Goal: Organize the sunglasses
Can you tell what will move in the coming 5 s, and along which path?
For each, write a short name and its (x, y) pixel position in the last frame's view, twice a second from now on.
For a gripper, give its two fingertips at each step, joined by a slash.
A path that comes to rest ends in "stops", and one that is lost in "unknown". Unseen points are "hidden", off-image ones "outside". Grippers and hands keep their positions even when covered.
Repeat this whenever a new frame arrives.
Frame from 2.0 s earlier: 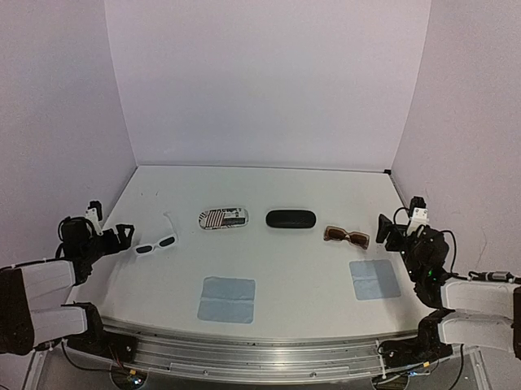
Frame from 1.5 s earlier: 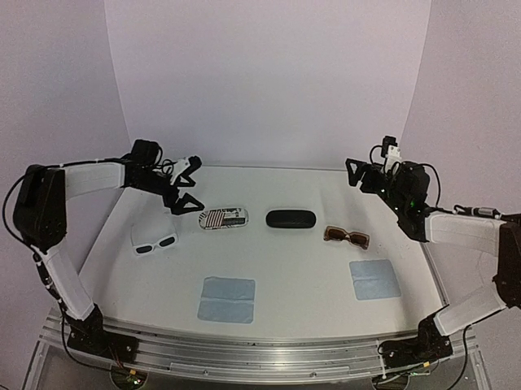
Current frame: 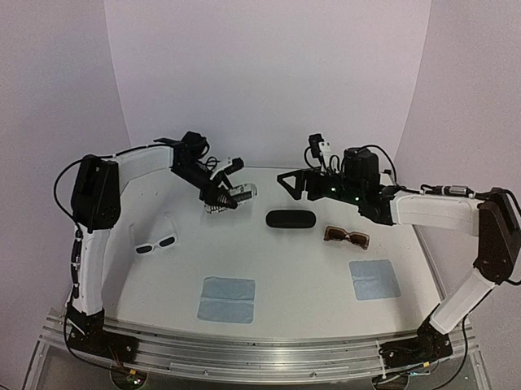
newspaper-print glasses case: (230, 198) (220, 144) (222, 138) (222, 139) (223, 141) (224, 151) (224, 157) (226, 158) (229, 156) (232, 153) (236, 152)
robot's left gripper: (234, 194)/(235, 205) (228, 135)/(220, 145) (232, 133)/(223, 144) (233, 134)/(224, 145) (233, 135)/(224, 146) (232, 140)/(222, 159) (223, 134)/(216, 158) (229, 149)/(224, 169) (229, 147)/(224, 163) (229, 145)/(227, 158) (227, 144)/(228, 156)
robot's right gripper: (278, 178)/(300, 174) (247, 137)/(258, 123) (222, 148)/(234, 134) (223, 138)/(231, 127) (223, 139)/(230, 128) (226, 146)/(231, 139) (226, 154)/(231, 146) (226, 155)/(232, 148) (229, 153)/(234, 146) (233, 150)/(238, 144) (235, 150)/(242, 144)

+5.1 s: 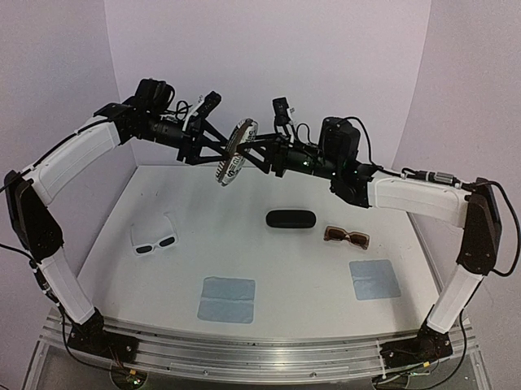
newspaper-print glasses case: (237, 152) (234, 153) (222, 160) (216, 174) (222, 214) (230, 235) (232, 236) (233, 236) (234, 233) (234, 229) (234, 228)
robot's left gripper: (226, 143)/(227, 155) (217, 134)/(222, 145) (219, 143)/(220, 145) (216, 157)/(216, 158) (224, 206)/(224, 208) (232, 213)/(232, 215) (236, 219)/(236, 221) (236, 219)/(236, 229) (241, 205)/(242, 225) (229, 193)/(232, 214) (192, 284)/(180, 308)
robot's right gripper: (237, 150)/(243, 145) (234, 155)/(240, 151) (228, 161)/(233, 156) (228, 195)/(240, 185) (273, 196)/(293, 191) (277, 195)/(299, 191) (277, 195)/(299, 190) (277, 196)/(299, 190) (275, 198)/(296, 191) (267, 208)/(285, 198) (247, 311)/(248, 294)

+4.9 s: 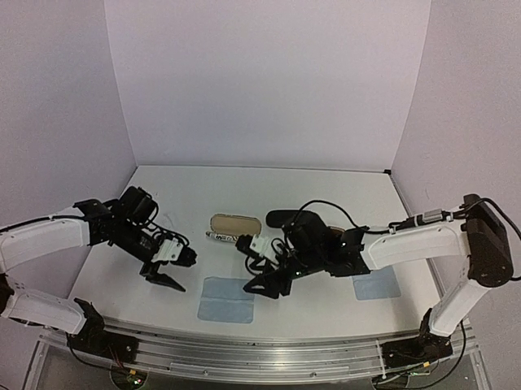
robot's left gripper: (194, 262)/(184, 288) (199, 310)/(189, 328) (202, 310)/(194, 325) (206, 307)/(200, 317) (204, 309)/(203, 310) (205, 308)/(205, 309) (209, 302)/(208, 303) (207, 300)/(207, 301) (210, 296)/(210, 297) (214, 290)/(214, 291) (214, 290)/(214, 291)
robot's right gripper: (245, 288)/(251, 270) (250, 330)/(250, 318) (247, 326)/(247, 320) (248, 321)/(248, 321) (249, 320)/(249, 320) (249, 322)/(249, 320) (247, 324)/(247, 318) (246, 318)/(246, 318) (247, 318)/(247, 317) (244, 315)/(245, 309) (240, 320)/(244, 307)

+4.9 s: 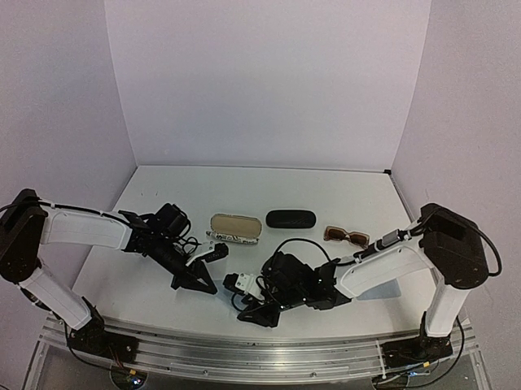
robot's left gripper: (214, 290)/(214, 291) (214, 290)/(214, 291) (214, 290)/(214, 291) (213, 288)/(213, 289) (208, 291)/(208, 292) (204, 291)/(204, 292) (202, 288)/(203, 289) (204, 284)/(204, 285) (204, 283)/(204, 284) (203, 285)/(204, 286) (206, 282)/(207, 283)
robot's right gripper: (239, 318)/(243, 306) (240, 314)/(245, 303) (236, 321)/(241, 309) (238, 316)/(241, 311) (243, 313)/(243, 313) (236, 299)/(236, 299) (239, 293)/(239, 293) (239, 285)/(239, 285) (242, 286)/(242, 286) (246, 288)/(246, 288) (244, 293)/(247, 286)

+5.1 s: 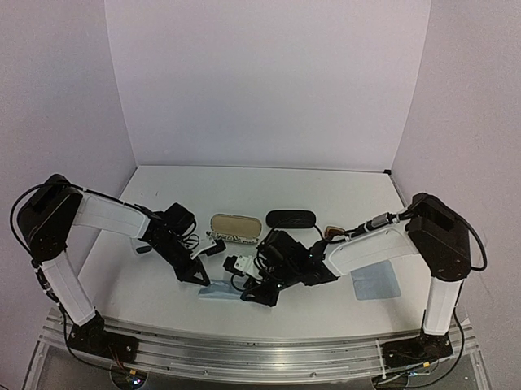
robot's left gripper: (206, 282)/(206, 283) (206, 283)/(206, 284) (204, 282)/(205, 282) (199, 264)/(202, 276) (206, 284)/(202, 304) (207, 290)/(206, 294) (209, 286)/(209, 287) (206, 293)/(206, 294) (206, 292)/(206, 293) (204, 291)/(204, 292) (203, 285)/(203, 286)
robot's right gripper: (242, 299)/(245, 291) (242, 304)/(244, 296) (244, 301)/(244, 301) (246, 297)/(246, 297) (243, 299)/(243, 299) (243, 298)/(243, 298) (245, 298)/(250, 285) (240, 303)/(243, 281) (242, 305)/(243, 292) (243, 298)/(243, 298) (242, 288)/(242, 288)

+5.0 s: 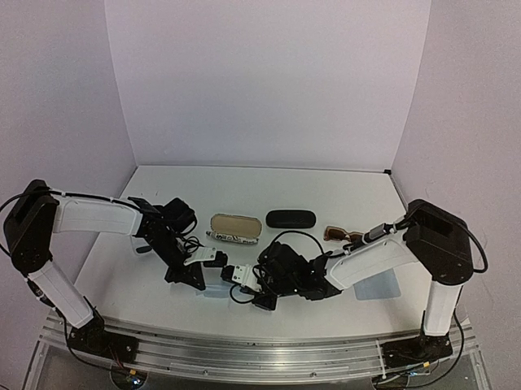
light blue cleaning cloth: (226, 292) (229, 251) (234, 232) (237, 219) (238, 221) (234, 223) (234, 226) (234, 230) (233, 233) stops
robot's left gripper: (203, 286)/(203, 287) (207, 241)/(207, 242) (213, 209)/(213, 210) (216, 213)/(216, 214) (217, 211)/(217, 212) (215, 217)/(214, 218) (215, 221)/(215, 222) (214, 223)/(214, 224) (213, 227)/(212, 228) (213, 226)/(212, 232) (212, 226)/(210, 235)
robot's right gripper: (242, 290)/(242, 290) (239, 243)/(239, 243) (245, 217)/(245, 217) (249, 220)/(249, 220) (251, 223)/(251, 223) (252, 220)/(252, 220) (250, 224)/(250, 224) (251, 235)/(251, 235) (251, 238)/(251, 237) (251, 241)/(252, 237) (250, 235)/(252, 229)

